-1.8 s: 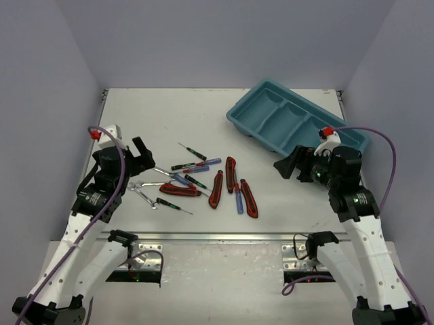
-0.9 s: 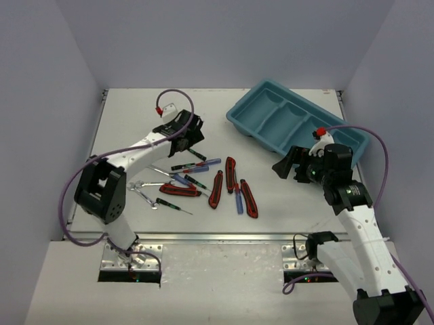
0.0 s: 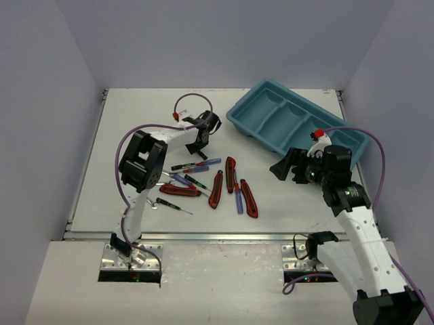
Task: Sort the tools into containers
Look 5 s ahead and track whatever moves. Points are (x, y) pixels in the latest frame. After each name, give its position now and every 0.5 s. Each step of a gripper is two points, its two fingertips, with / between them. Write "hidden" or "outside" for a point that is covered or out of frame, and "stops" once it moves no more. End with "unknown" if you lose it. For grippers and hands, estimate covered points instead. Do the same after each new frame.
small black-green screwdriver: (194, 150) (194, 148) (205, 143) (223, 142) (236, 141) hidden hidden hidden (260, 116) stops
robot's left gripper: (192, 150)/(197, 147) (198, 146)/(199, 145) (197, 128)/(198, 127) (230, 148)/(231, 148) (220, 146)/(235, 143) (152, 144)/(176, 132) (144, 167)/(170, 159) (154, 169)/(178, 162) (176, 160)/(192, 149) (175, 163)/(183, 155) (177, 164)/(182, 160)
robot's right gripper: (271, 168)/(290, 169) (270, 168)/(289, 169) (261, 167)/(276, 166) (221, 173)/(229, 170) (224, 164)/(226, 163) (251, 123)/(253, 124) (253, 109)/(256, 110) (252, 104)/(267, 111) (263, 145)/(285, 149) (260, 155)/(282, 157) (259, 154)/(280, 156)

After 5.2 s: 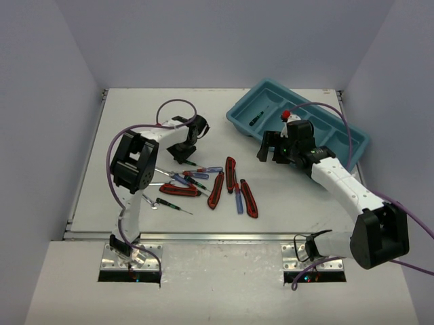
small black-green screwdriver: (191, 163) (191, 160) (193, 144) (205, 152) (216, 148) (232, 138) hidden hidden (260, 116) stops
robot's left gripper: (179, 162)/(184, 158) (183, 157)/(184, 156) (183, 136)/(184, 135) (205, 143)/(206, 143) (212, 141)/(213, 141) (179, 127)/(201, 119) (153, 155)/(177, 148) (137, 166)/(163, 163) (124, 168)/(150, 161) (122, 168)/(148, 160) (126, 166)/(152, 160)
robot's right gripper: (258, 155)/(280, 156) (258, 155)/(279, 156) (242, 157)/(257, 153) (215, 164)/(225, 159) (205, 162)/(206, 162) (220, 147)/(222, 147) (248, 101)/(250, 102) (244, 104)/(260, 113) (229, 110)/(249, 110) (206, 178)/(211, 174) (200, 190)/(205, 185)

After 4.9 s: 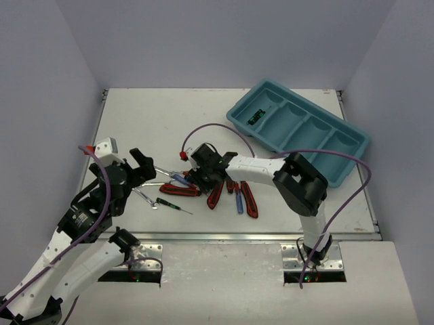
small black-green screwdriver: (199, 186) (199, 185) (199, 183) (199, 183) (199, 185) (201, 182) (243, 122) hidden (264, 110) stops
red-black utility knife: (216, 191) (216, 191) (215, 192) (216, 193) (217, 194) (220, 194) (225, 193) stops
robot's left gripper: (125, 166)/(151, 159) (127, 166)/(153, 160) (128, 166)/(154, 160) (129, 166)/(155, 160) (129, 166)/(155, 160) (129, 166)/(155, 160) (129, 166)/(155, 160) (129, 166)/(155, 160) (126, 166)/(152, 159) (105, 171)/(130, 159) (101, 173)/(124, 159)
robot's right gripper: (201, 190)/(206, 185) (199, 186)/(201, 184) (198, 185)/(199, 184) (199, 185)/(200, 185) (199, 188)/(202, 186) (200, 182)/(200, 181) (236, 121)/(237, 121) (257, 96)/(266, 102) (218, 110)/(232, 109) (175, 208)/(181, 199) (170, 213)/(176, 204)

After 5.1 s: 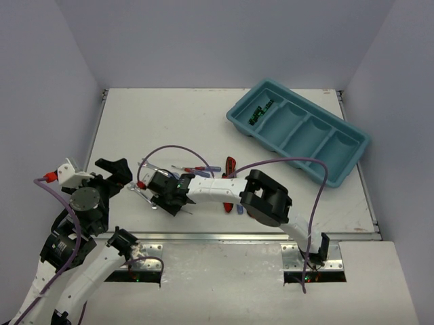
small black-green screwdriver: (174, 206) (204, 164) (234, 122) (267, 108) (262, 116) stops
red-black utility knife: (250, 198) (250, 198) (250, 198) (250, 198) (250, 198) (250, 198) (249, 199) (245, 199) (240, 197) (240, 196) (245, 197)
red-black utility knife: (227, 193) (227, 193) (227, 193) (227, 193) (227, 193) (227, 193) (227, 193) (225, 193) (216, 194) stops
blue-red screwdriver: (238, 193) (238, 193) (238, 193) (238, 193) (238, 193) (238, 193) (238, 193) (236, 193) (229, 193) stops
robot's left gripper: (101, 173)/(124, 159) (101, 173)/(124, 159) (101, 173)/(125, 160) (104, 172)/(127, 160) (105, 171)/(129, 159) (114, 168)/(140, 158) (119, 167)/(144, 159) stops
robot's right gripper: (170, 211)/(174, 205) (175, 208)/(175, 207) (224, 126)/(224, 126) (266, 96)/(270, 101) (255, 95)/(270, 102) (237, 184)/(250, 180) (248, 197)/(258, 194) (242, 200)/(251, 198) (241, 194)/(243, 194) stops

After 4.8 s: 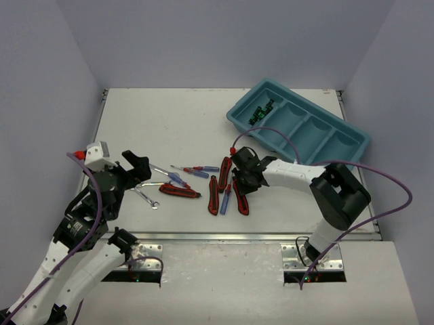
red-black utility knife: (241, 196) (249, 198) (253, 190) (265, 155) (280, 132) (282, 128) stops
robot's right gripper: (242, 193)/(244, 193) (250, 194)/(250, 194) (255, 191)/(255, 191) (262, 159)/(262, 159) (293, 119)/(293, 119) (280, 106)/(291, 111) (216, 178)/(233, 172) (217, 173)/(229, 171) (217, 169)/(225, 168) stops

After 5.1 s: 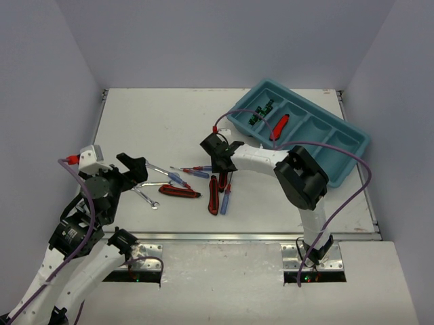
red-black utility knife: (224, 175) (224, 175) (224, 175) (226, 164) (277, 120) (282, 120) hidden hidden (280, 123) stops
red-black utility knife: (214, 195) (214, 195) (214, 195) (214, 195) (214, 195) (214, 195) (214, 195) (214, 195) (216, 195) (221, 195) (258, 149)
blue-red screwdriver: (227, 193) (231, 194) (238, 197) (243, 199) (248, 201) (254, 204) stops
robot's right gripper: (219, 169)/(227, 168) (220, 171)/(229, 171) (221, 172)/(228, 172) (222, 167)/(228, 166) (271, 121)/(277, 123) (278, 99)/(292, 106) (229, 150)/(249, 149) (209, 193)/(231, 187) (211, 194)/(224, 192) (218, 192)/(224, 191) (262, 124)/(268, 125)

